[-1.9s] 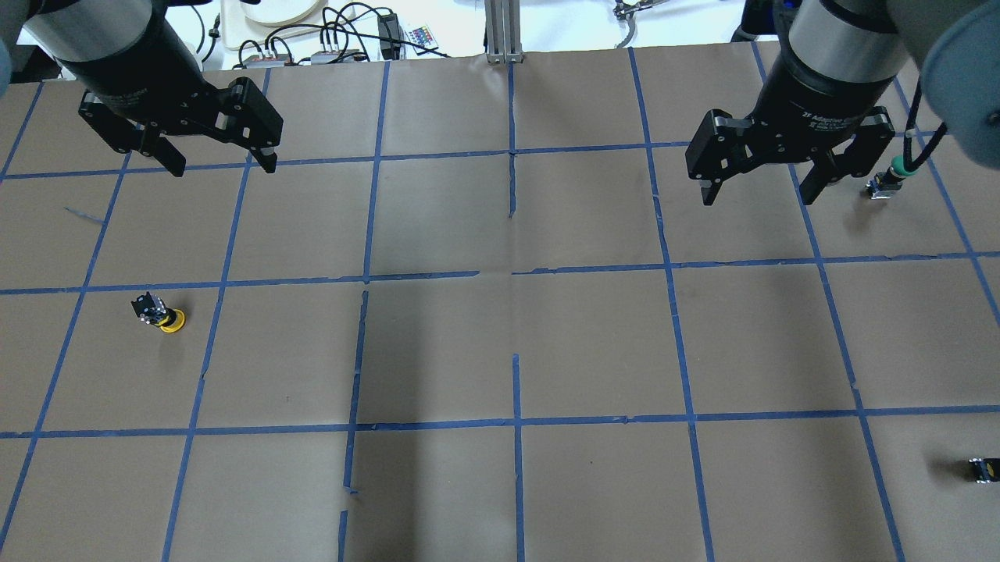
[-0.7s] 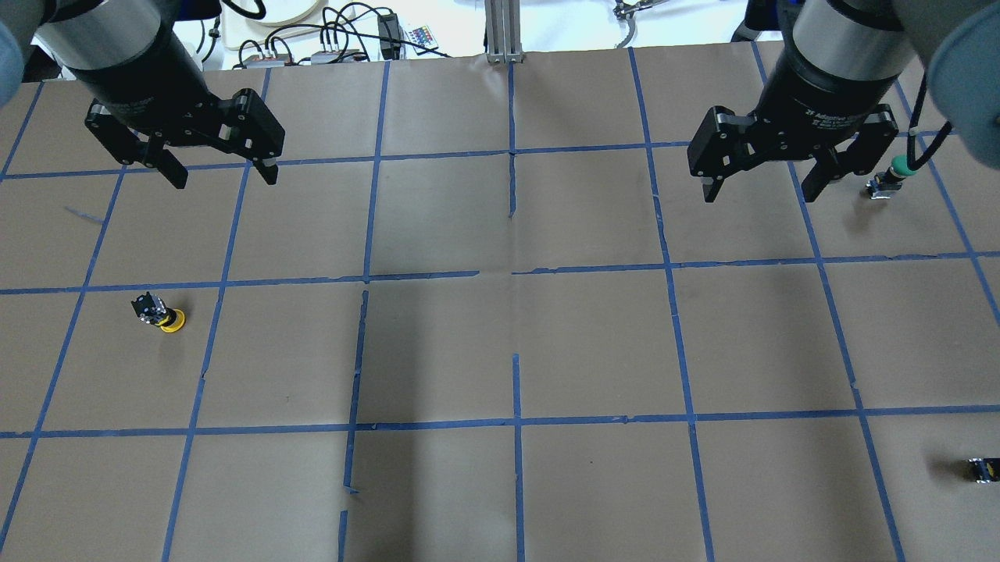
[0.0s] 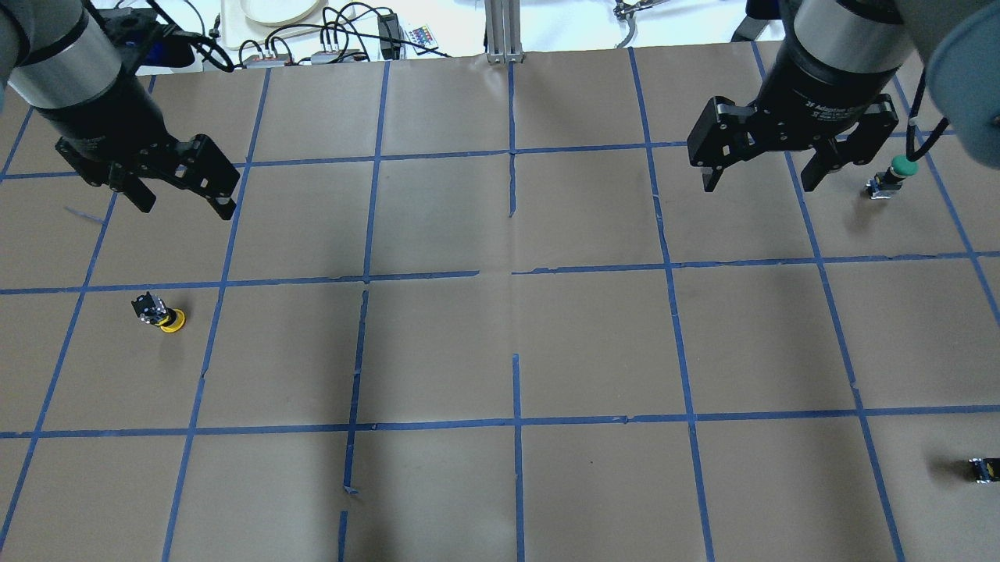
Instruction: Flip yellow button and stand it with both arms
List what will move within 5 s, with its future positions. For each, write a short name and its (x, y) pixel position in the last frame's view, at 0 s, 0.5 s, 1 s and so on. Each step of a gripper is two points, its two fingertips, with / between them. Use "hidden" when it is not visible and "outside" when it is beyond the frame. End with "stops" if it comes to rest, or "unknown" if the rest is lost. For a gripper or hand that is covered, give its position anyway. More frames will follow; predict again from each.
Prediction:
robot's left gripper: (157, 198)/(229, 205) (123, 209)/(187, 224) (109, 230)/(170, 241) (103, 237)/(163, 241) (117, 250)/(175, 254) (122, 245)/(174, 259) (123, 243)/(166, 269) (124, 248)/(161, 277) (140, 270)/(167, 304) stops
robot's right gripper: (712, 183)/(803, 184) (712, 181)/(804, 182) (686, 183)/(775, 196) (681, 189)/(767, 195) (680, 191)/(765, 194) (694, 194)/(779, 195) (694, 202)/(778, 202) (688, 202)/(772, 202) (689, 207)/(773, 207) (692, 214)/(777, 213) (688, 215)/(772, 215)

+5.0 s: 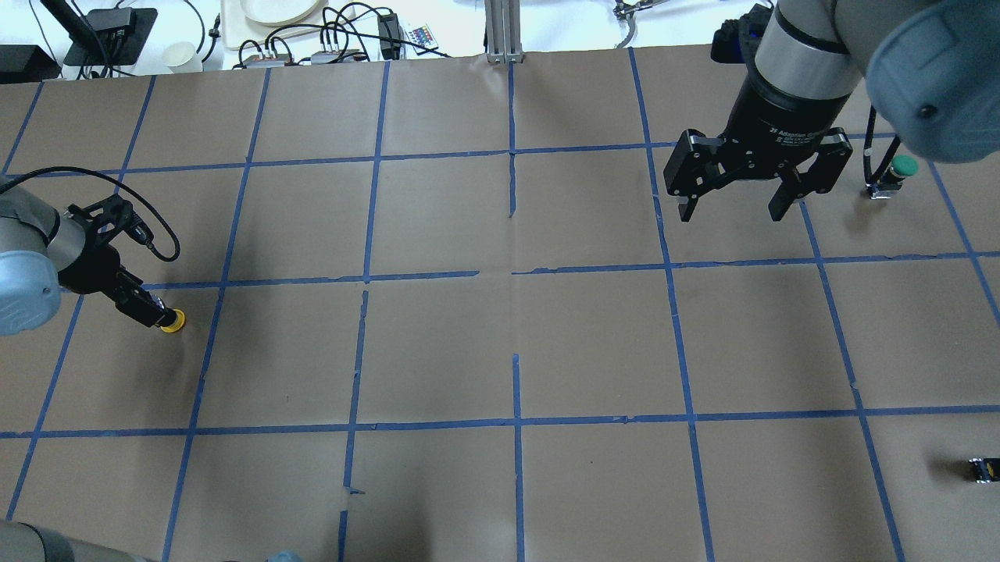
yellow push button: (159, 314) (159, 314) (159, 314) (160, 313) (180, 305) (229, 286) (278, 268) (366, 231) (477, 184) (548, 145) (559, 126)
robot's left gripper: (144, 275)/(173, 307) (146, 276)/(172, 308) (144, 278)/(167, 308) (145, 281)/(166, 307) (148, 286)/(160, 301) (158, 284)/(170, 299) (235, 267)/(245, 279) (357, 204)/(364, 203) (472, 166)/(477, 156) (529, 150)/(530, 135) (535, 129)/(532, 112)
robot's right gripper: (688, 215)/(772, 215) (687, 215)/(771, 215) (690, 216)/(774, 217) (689, 213)/(774, 214) (689, 213)/(773, 214) (691, 211)/(776, 213) (696, 190)/(779, 202) (707, 163)/(781, 191) (692, 102)/(737, 177) (665, 75)/(688, 167) (641, 64)/(656, 157)

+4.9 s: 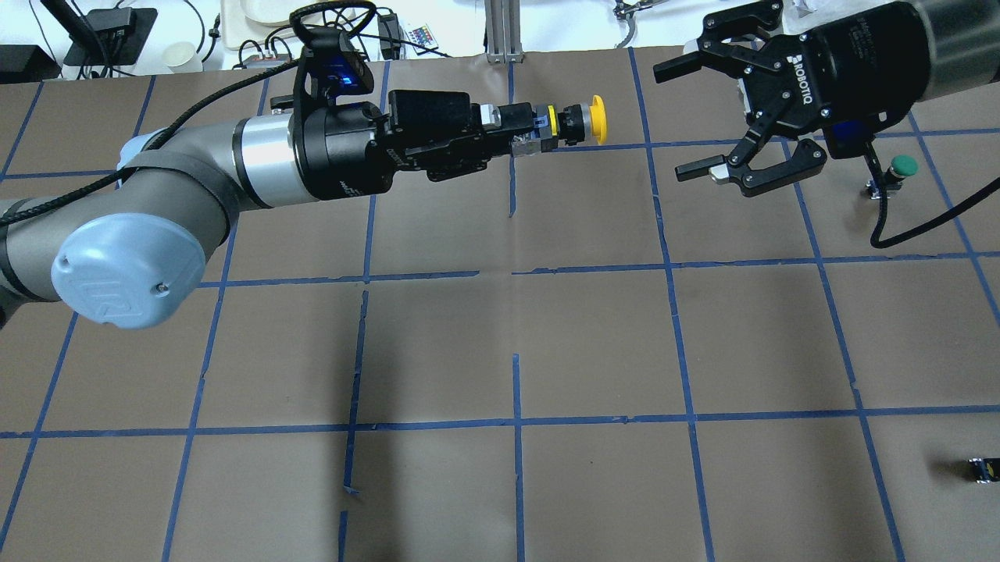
yellow push button: (559, 126) (559, 125) (559, 123) (559, 122) (559, 122) (559, 122) (559, 126) (558, 129) (559, 128) (569, 133) (627, 154)
robot's left gripper: (534, 132)/(532, 115) (535, 127)/(533, 110) (535, 127)/(533, 110) (535, 125)/(533, 108) (535, 124)/(533, 107) (535, 124)/(533, 107) (535, 125)/(533, 108) (535, 124)/(533, 107) (534, 126)/(531, 106) (521, 135)/(513, 94) (486, 135)/(489, 90)
robot's right gripper: (651, 77)/(669, 169) (614, 52)/(626, 146) (603, 66)/(617, 157) (579, 84)/(596, 173) (579, 94)/(596, 176) (577, 98)/(592, 168) (576, 102)/(589, 166) (573, 115)/(581, 156) (574, 112)/(582, 153) (580, 114)/(589, 155) (646, 135)/(661, 175)

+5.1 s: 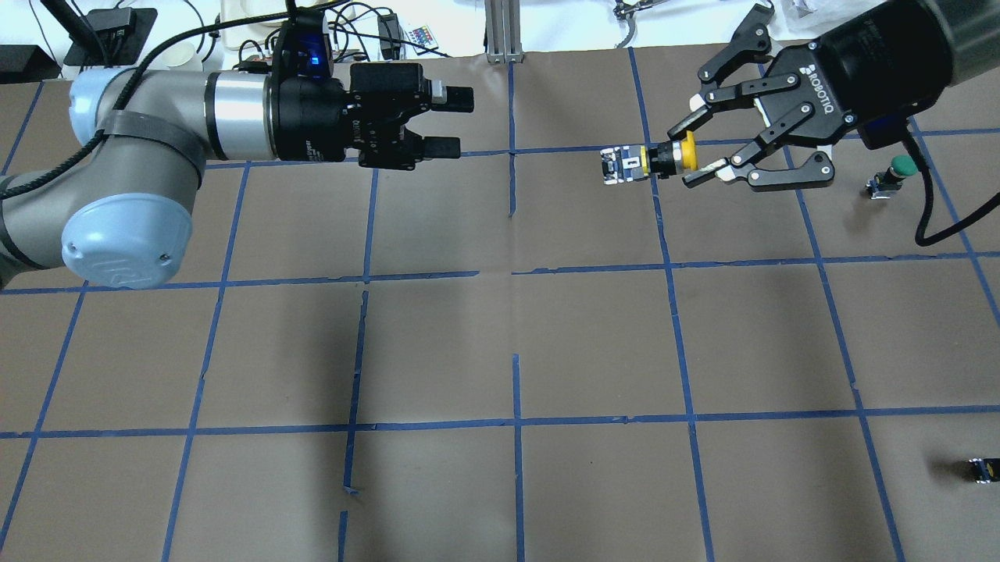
yellow push button: (648, 161) (726, 202) (831, 218) (934, 214) (955, 200) (966, 191) (974, 190) (961, 205) (940, 227) (932, 248) (929, 265)
robot's left gripper: (463, 140)/(474, 97) (358, 178)/(400, 154) (260, 187)/(324, 183) (206, 166)/(285, 173) (216, 170)/(295, 168) (230, 171)/(309, 163) (231, 166)/(309, 158) stops
robot's right gripper: (666, 143)/(682, 182) (737, 181)/(761, 214) (848, 198)/(881, 217) (952, 192)/(985, 191) (979, 182)/outside (980, 185)/(995, 162) (997, 184)/outside (979, 199)/(982, 173) (949, 227)/(947, 201) (950, 254)/(948, 228) (946, 268)/(943, 242)

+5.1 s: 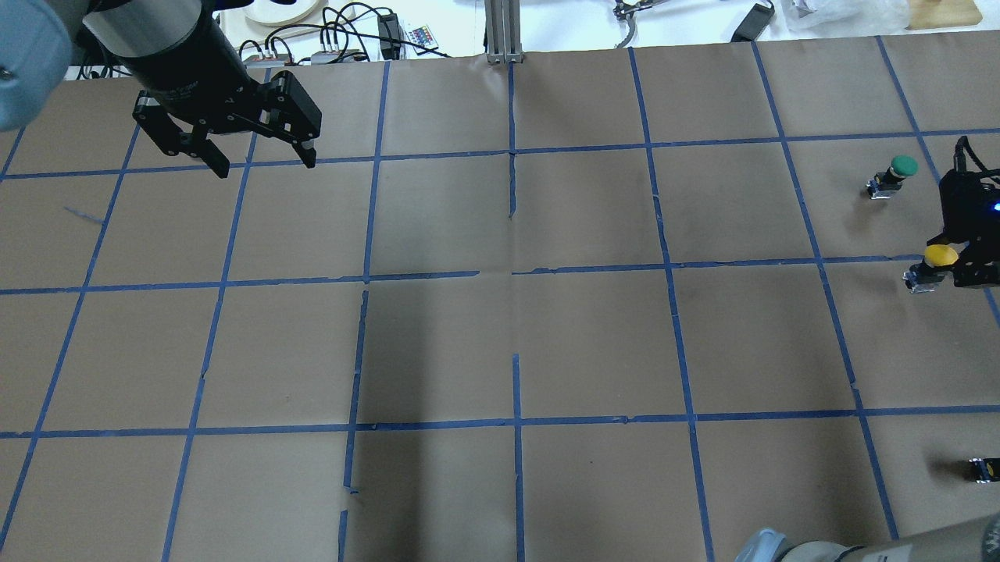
yellow push button: (928, 270) (932, 279) (928, 284) (926, 287) stops
robot's right gripper: (948, 270)/(945, 245) (952, 280)/(948, 254) (947, 284)/(944, 259) (946, 288)/(942, 261) (948, 295)/(943, 254) (951, 299)/(946, 243) (952, 290)/(959, 236) (964, 263)/(997, 220) (916, 225)/(985, 221) (824, 189)/(906, 199) (738, 217)/(829, 229)

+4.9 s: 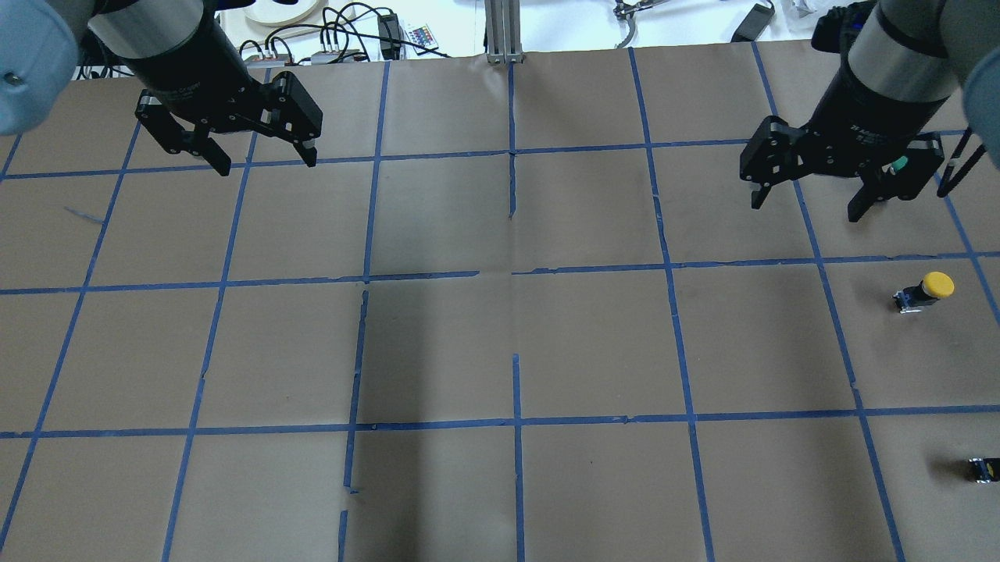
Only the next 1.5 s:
robot's right gripper: (761, 202)/(851, 214) (716, 231)/(807, 242) stops

